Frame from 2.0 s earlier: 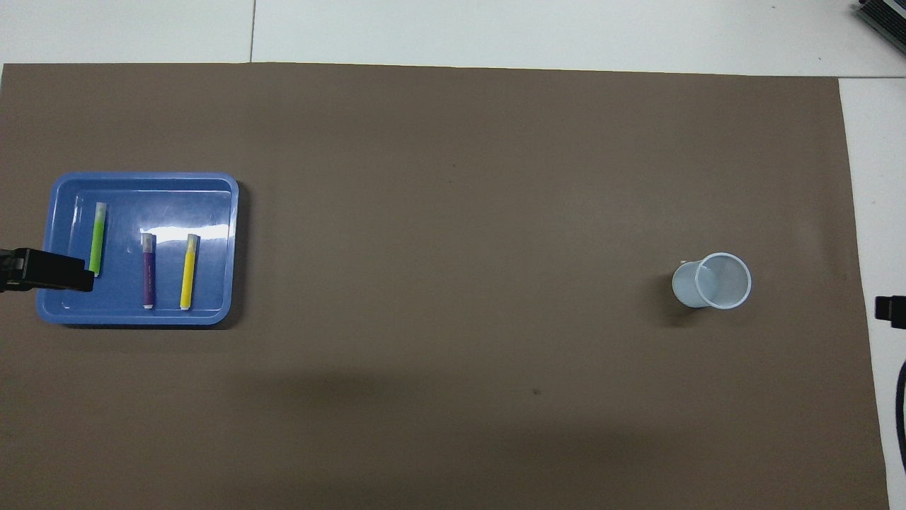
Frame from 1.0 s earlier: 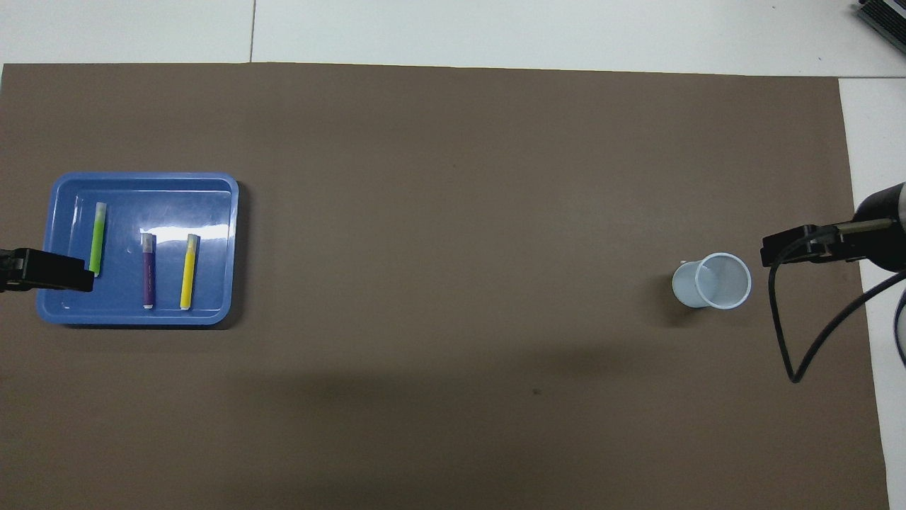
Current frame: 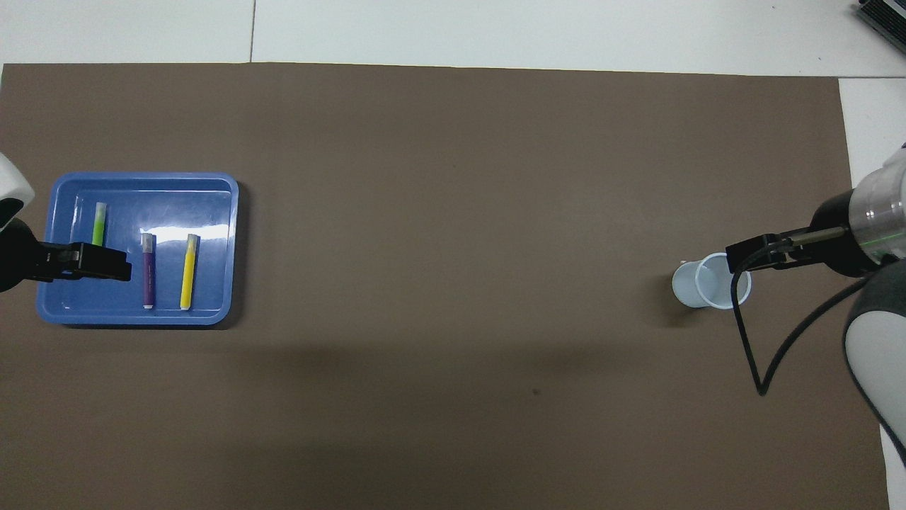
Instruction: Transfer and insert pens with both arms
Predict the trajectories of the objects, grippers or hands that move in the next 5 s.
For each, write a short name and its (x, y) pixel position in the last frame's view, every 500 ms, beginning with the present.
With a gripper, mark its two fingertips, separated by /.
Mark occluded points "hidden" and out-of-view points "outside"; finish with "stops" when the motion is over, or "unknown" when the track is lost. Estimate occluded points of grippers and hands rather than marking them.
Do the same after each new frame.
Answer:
yellow pen: (188, 272) (188, 272) (188, 272) (188, 272) (188, 272) (188, 272) (188, 272) (181, 272) (177, 271) (175, 256) (173, 240)
robot's left gripper: (122, 271)/(48, 273) (143, 249)/(77, 252) (159, 224)/(100, 229) (174, 217)/(120, 222) (191, 231)/(141, 236) (195, 239)/(146, 243) (201, 250)/(162, 253) (182, 252)/(173, 253) (182, 252)/(173, 253) (178, 239)/(169, 240) (173, 215)/(163, 219)
robot's right gripper: (815, 253)/(737, 263) (815, 254)/(737, 264) (811, 256)/(734, 265) (804, 261)/(728, 270) (801, 265)/(725, 275) (796, 267)/(721, 277) (787, 270)/(713, 280) (783, 273)/(710, 283) (773, 274)/(700, 285) (756, 272)/(684, 285) (730, 268)/(663, 279)

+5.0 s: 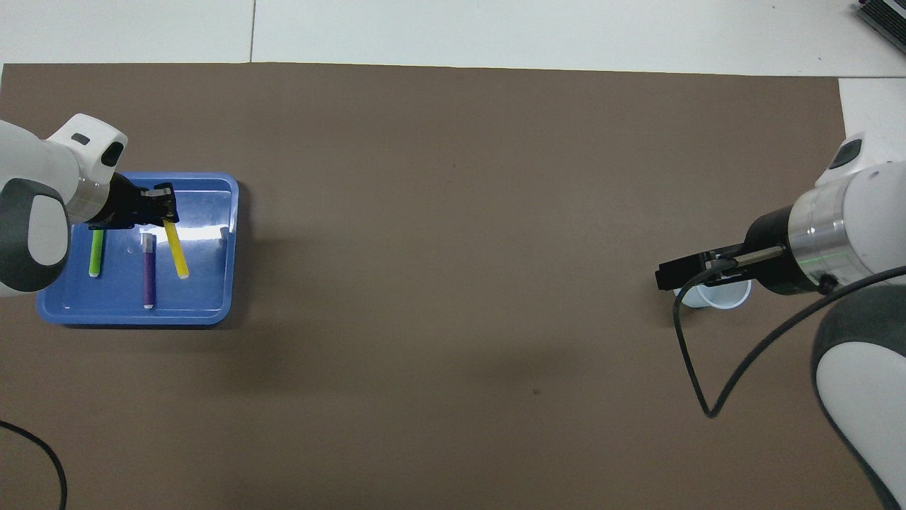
yellow pen: (173, 241) (196, 207) (226, 189) (270, 197) (312, 218) (327, 235) stops
robot's left gripper: (172, 216)/(163, 220) (185, 182)/(178, 190) (203, 166)/(199, 178) (247, 184)/(246, 197) (300, 209)/(300, 223) (304, 226)/(304, 240) (306, 231)/(306, 244) (309, 233)/(309, 247) (311, 235)/(311, 248) (307, 231)/(307, 245) (310, 228)/(310, 253)
robot's right gripper: (732, 269)/(664, 280) (674, 260)/(613, 256) (595, 262)/(540, 228) (501, 263)/(462, 205) (418, 271)/(381, 210) (403, 264)/(367, 204) (378, 263)/(342, 209) (363, 250)/(341, 217) (362, 246)/(345, 221) (357, 240)/(350, 230) (358, 238)/(351, 227)

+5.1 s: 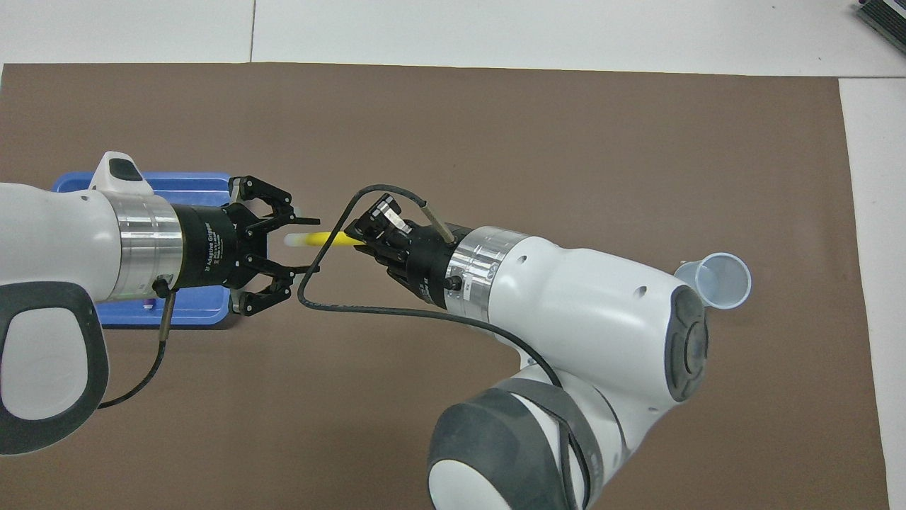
yellow pen: (331, 238) (410, 266) (544, 284) (684, 286) hidden hidden hidden hidden hidden hidden hidden
robot's left gripper: (312, 223)/(312, 263) (310, 226)/(307, 274) (245, 267)/(226, 303) (182, 291)/(156, 307) (118, 294)/(83, 300) (106, 272)/(68, 275) (118, 250)/(84, 253) (130, 241)/(98, 244) (146, 240)/(115, 243) (157, 243)/(127, 245) (155, 243)/(131, 245)
robot's right gripper: (360, 239)/(353, 229) (431, 258)/(420, 252) (552, 277)/(541, 279) (695, 258)/(686, 266) (724, 244)/(717, 253) (728, 253)/(719, 263) (734, 233)/(696, 278) (646, 264)/(594, 289) (563, 297)/(507, 291) (514, 308)/(462, 282) (489, 312)/(438, 283)

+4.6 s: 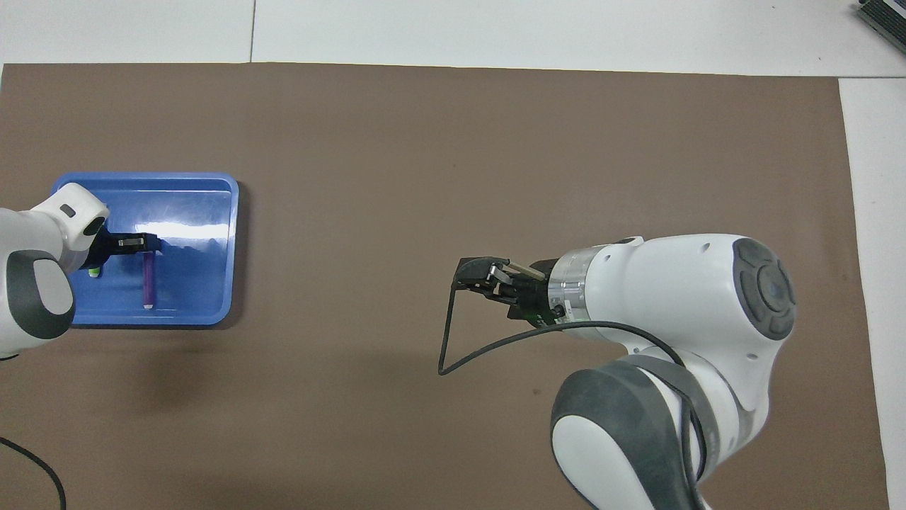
purple pen: (149, 271) (149, 271) (150, 272) (146, 274) (136, 270) (151, 258) (190, 236) (222, 243) (250, 254) (266, 267) (270, 267)
robot's left gripper: (155, 243)/(129, 245) (156, 243)/(136, 245) (154, 244)/(145, 244) (153, 248)/(145, 249) (140, 243)/(131, 245) (146, 233)/(137, 238) (184, 214)/(179, 224) (226, 207)/(223, 219) (234, 241)/(232, 254) (256, 257)/(256, 271) (255, 258)/(255, 271)
robot's right gripper: (509, 310)/(457, 282) (489, 311)/(438, 283) (488, 309)/(438, 280) (480, 306)/(430, 274) (475, 301)/(427, 265) (474, 301)/(426, 265) (473, 299)/(426, 262) (425, 295)/(380, 254) (371, 276)/(322, 229) (308, 289)/(254, 245) (302, 282)/(262, 248)

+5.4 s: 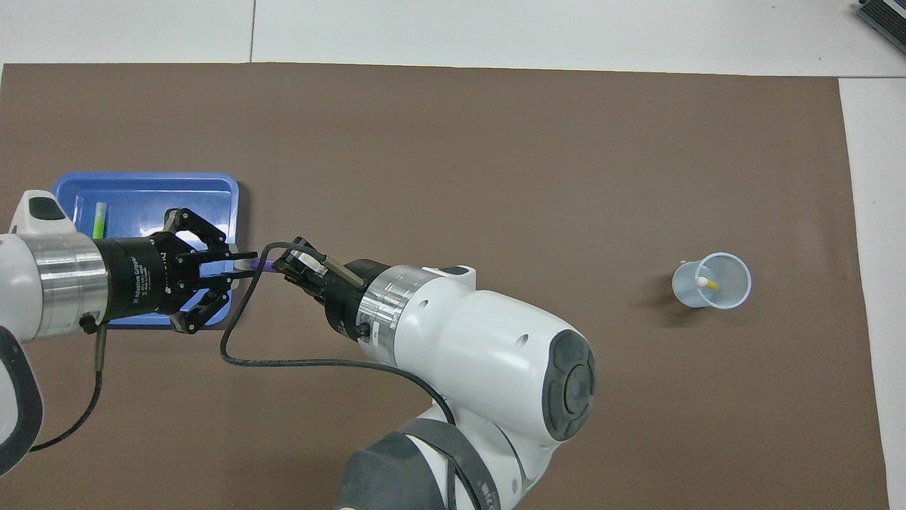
purple pen: (273, 265) (276, 265) (409, 262) (602, 280) hidden hidden (718, 286) (705, 282) hidden hidden hidden
robot's left gripper: (250, 255)/(251, 268) (250, 249)/(251, 276) (241, 231)/(240, 302) (198, 254)/(175, 314) (153, 289)/(105, 321) (129, 304)/(72, 314) (124, 291)/(69, 288) (120, 276)/(66, 271) (120, 264)/(68, 258) (124, 264)/(73, 258) (119, 260)/(69, 248)
robot's right gripper: (290, 270)/(280, 262) (296, 269)/(286, 261) (420, 260)/(408, 258) (609, 267)/(598, 272) (717, 254)/(709, 264) (753, 258)/(746, 267) (749, 268)/(735, 282) (751, 256)/(709, 294) (732, 255)/(689, 294) stops

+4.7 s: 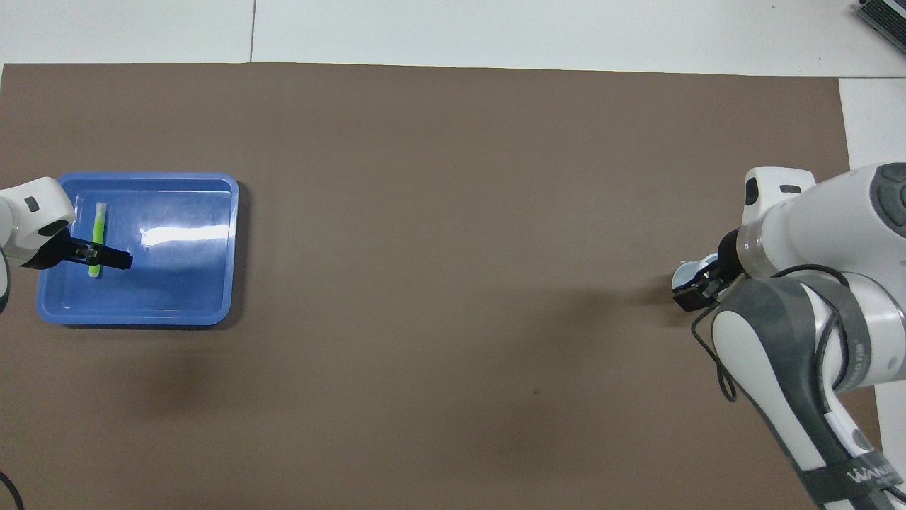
green pen: (98, 239) (98, 239) (98, 239) (100, 239) (102, 239) (100, 241) (102, 244) (117, 236) (157, 225) (206, 224) (242, 237)
robot's left gripper: (124, 261)/(74, 251) (117, 260)/(67, 249) (112, 256)/(64, 246) (117, 253)/(84, 246) (103, 245)/(94, 244) (104, 248)/(95, 247) (98, 250)/(89, 251) (125, 239)/(118, 245) (157, 220)/(152, 229) (217, 217)/(214, 228) (247, 230)/(247, 242)
robot's right gripper: (725, 252)/(683, 292) (725, 252)/(683, 292) (719, 252)/(677, 292) (719, 252)/(677, 292) (712, 253)/(671, 293) (711, 253)/(670, 293) (708, 253)/(667, 293) (699, 262)/(657, 298) (640, 283)/(592, 306) (558, 295)/(506, 293) (454, 299)/(398, 274)

